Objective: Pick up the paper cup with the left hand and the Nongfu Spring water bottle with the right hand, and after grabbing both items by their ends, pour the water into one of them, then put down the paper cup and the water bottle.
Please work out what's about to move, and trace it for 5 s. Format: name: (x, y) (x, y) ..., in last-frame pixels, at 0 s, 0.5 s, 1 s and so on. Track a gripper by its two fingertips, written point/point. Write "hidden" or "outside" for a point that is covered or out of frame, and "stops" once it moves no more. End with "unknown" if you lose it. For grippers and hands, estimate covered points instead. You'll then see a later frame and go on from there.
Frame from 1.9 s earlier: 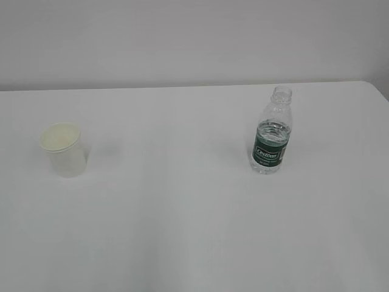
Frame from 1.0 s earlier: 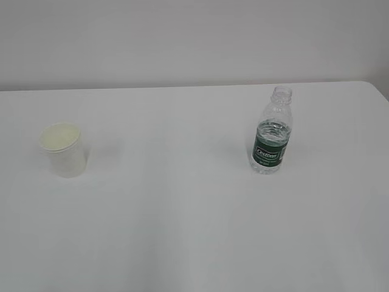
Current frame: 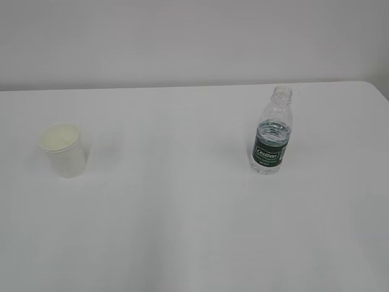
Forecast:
robot's left gripper: outside outside outside outside outside outside outside outside outside outside (1, 172)/(28, 177)
robot's right gripper: outside outside outside outside outside outside outside outside outside (347, 107)/(384, 99) (317, 140)/(349, 135)

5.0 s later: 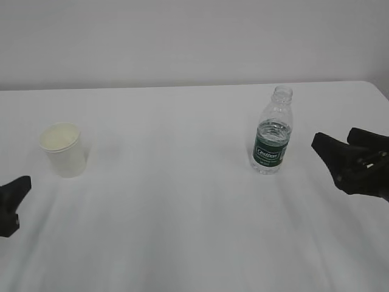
clear water bottle with green label: (272, 133) (272, 133) (272, 133) (272, 132) (272, 130) (271, 130) (270, 130) (271, 130) (272, 128) (268, 129) (272, 121)
robot's left gripper: (4, 176)/(30, 182) (16, 185)/(41, 191) (28, 179)/(52, 186) (29, 178)/(53, 185) (30, 181)/(54, 188) (41, 185)/(64, 191) (42, 185)/(64, 191) stops
robot's right gripper: (317, 141)/(348, 136) (309, 162)/(339, 159) (284, 162)/(314, 152) (274, 160)/(302, 149) (262, 154)/(287, 146) (253, 145)/(277, 136) (251, 146)/(275, 138) (251, 143)/(273, 135) (253, 143)/(269, 136) (250, 144)/(265, 137) (253, 137)/(268, 129)

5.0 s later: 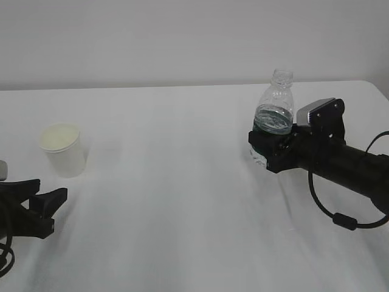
clear water bottle with green label: (272, 121) (284, 118) (298, 116) (313, 115) (331, 108) (335, 107) (334, 110) stops
robot's left gripper: (44, 185)/(66, 192) (47, 186)/(69, 194) (48, 187)/(69, 194) (48, 187)/(69, 195) (48, 187)/(69, 195) (47, 187)/(69, 194) (36, 176)/(71, 185) (47, 168)/(81, 176) (55, 167)/(87, 174) (60, 166)/(92, 173) (60, 158)/(93, 164)
robot's right gripper: (253, 137)/(268, 129) (263, 132)/(280, 124) (276, 130)/(295, 122) (285, 132)/(305, 124) (296, 125)/(318, 115) (299, 126)/(322, 116) (299, 130)/(322, 119) stops

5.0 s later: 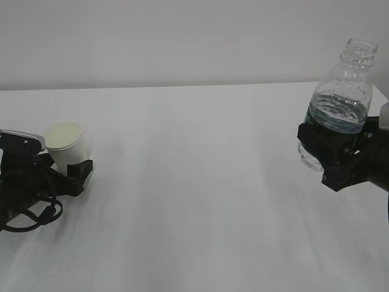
white paper cup: (66, 148) (66, 148) (66, 148) (67, 148) (77, 147) (98, 152) (117, 160) (147, 173) (179, 179) (208, 192) (222, 202)
clear water bottle with green label: (336, 110) (336, 110) (336, 110) (336, 110) (336, 111) (336, 111) (336, 112) (336, 113) (335, 114) (335, 117) (334, 121)
robot's left gripper: (61, 158)/(93, 165) (62, 148)/(94, 154) (64, 148)/(92, 153) (67, 149)/(89, 152) (81, 149)/(101, 155) (109, 153)/(125, 165) (124, 165)/(137, 178) (162, 172)/(173, 192) (193, 181)/(200, 204) (225, 187)/(231, 213) (233, 201)/(238, 228)
robot's right gripper: (301, 129)/(324, 119) (301, 129)/(324, 119) (301, 130)/(324, 119) (301, 130)/(324, 119) (301, 130)/(324, 120) (301, 131)/(324, 121) (301, 132)/(324, 121) (302, 132)/(324, 121) (302, 132)/(324, 122) (302, 137)/(324, 126) (301, 141)/(323, 129)

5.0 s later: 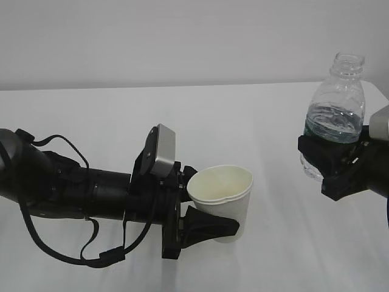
white paper cup: (222, 202) (222, 206) (222, 207) (236, 220) (249, 204) (249, 204) (249, 207) (251, 210) (258, 212) stops
clear water bottle with green label: (334, 121) (338, 123) (343, 129) (343, 134) (341, 139) (338, 141) (336, 145) (334, 149) (334, 151) stops
robot's left gripper: (233, 201)/(238, 228) (232, 205)/(237, 232) (233, 206)/(238, 233) (248, 222)/(253, 251) (259, 202)/(266, 230) (258, 205)/(264, 233) (256, 209)/(262, 238) (260, 202)/(264, 232) (269, 212)/(274, 244) stops
robot's right gripper: (301, 141)/(323, 129) (306, 141)/(328, 130) (311, 153)/(334, 141) (314, 155)/(336, 140) (317, 163)/(339, 146) (319, 165)/(338, 144) (321, 169)/(338, 145) (323, 171)/(337, 144) (328, 168)/(340, 140) (331, 164)/(341, 136) (331, 162)/(340, 133)

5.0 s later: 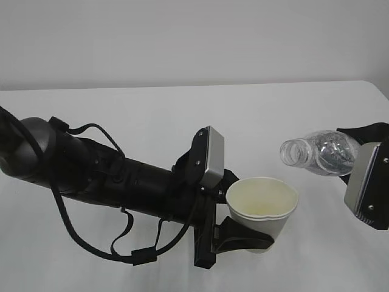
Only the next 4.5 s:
clear water bottle with green label: (334, 153) (334, 155) (334, 155) (334, 151) (333, 147) (333, 144) stops
robot's right gripper: (331, 162)/(340, 133) (332, 161)/(339, 132) (332, 158)/(337, 129) (332, 149)/(338, 120) (332, 145)/(337, 116) (332, 142)/(337, 113) (332, 142)/(336, 113) stops

